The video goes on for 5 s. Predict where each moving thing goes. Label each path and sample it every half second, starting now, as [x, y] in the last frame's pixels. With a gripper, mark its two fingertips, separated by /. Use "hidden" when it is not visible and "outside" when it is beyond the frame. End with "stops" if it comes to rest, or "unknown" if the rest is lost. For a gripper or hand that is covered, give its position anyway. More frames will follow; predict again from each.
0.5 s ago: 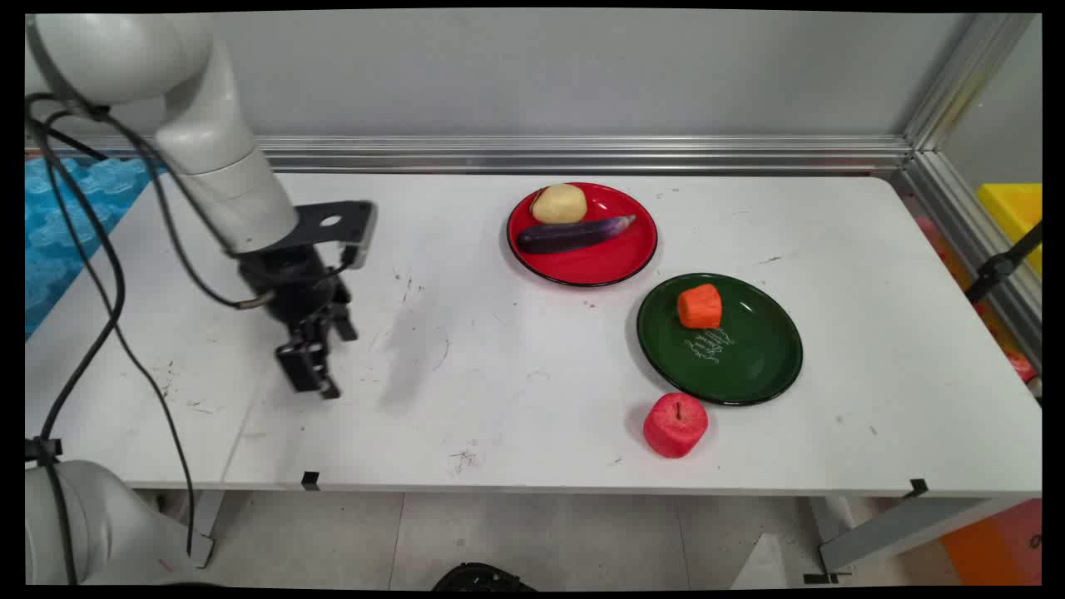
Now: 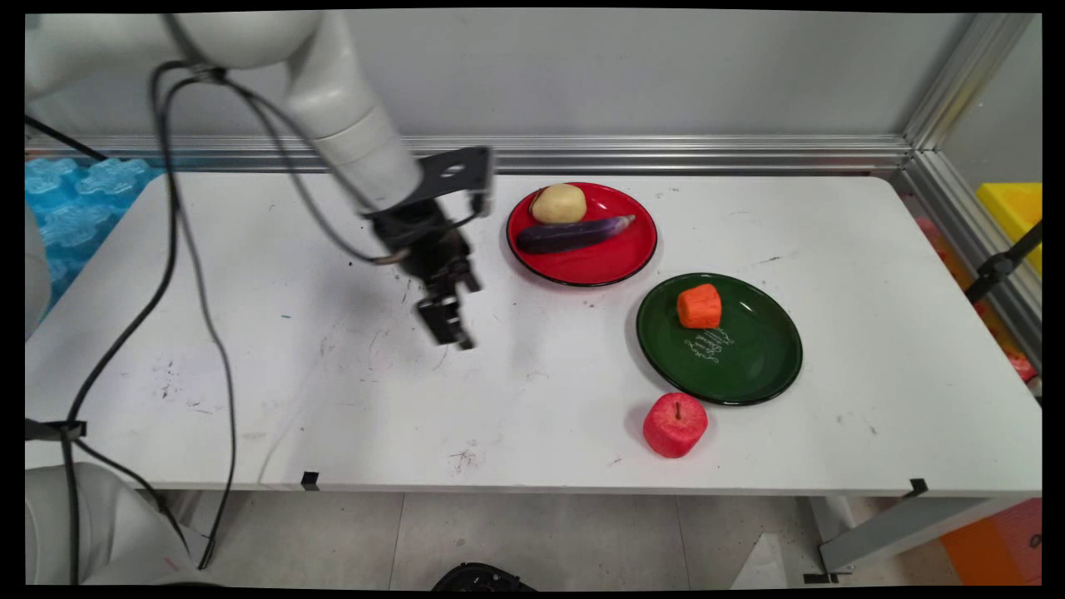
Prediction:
orange carrot piece: [699, 306] [699, 306] [699, 306] [699, 306] [699, 306] [705, 288] [712, 271] [710, 249] [666, 223] [611, 220] [586, 223]
robot gripper: [468, 346]/[476, 289] [575, 324]/[576, 269] [671, 306]/[666, 253] [698, 317]/[689, 268] [706, 329]/[697, 289] [711, 312]/[703, 273] [716, 294]/[709, 256] [714, 273]/[707, 237] [671, 248]/[667, 214] [614, 242]/[613, 210] [589, 245]/[589, 213]

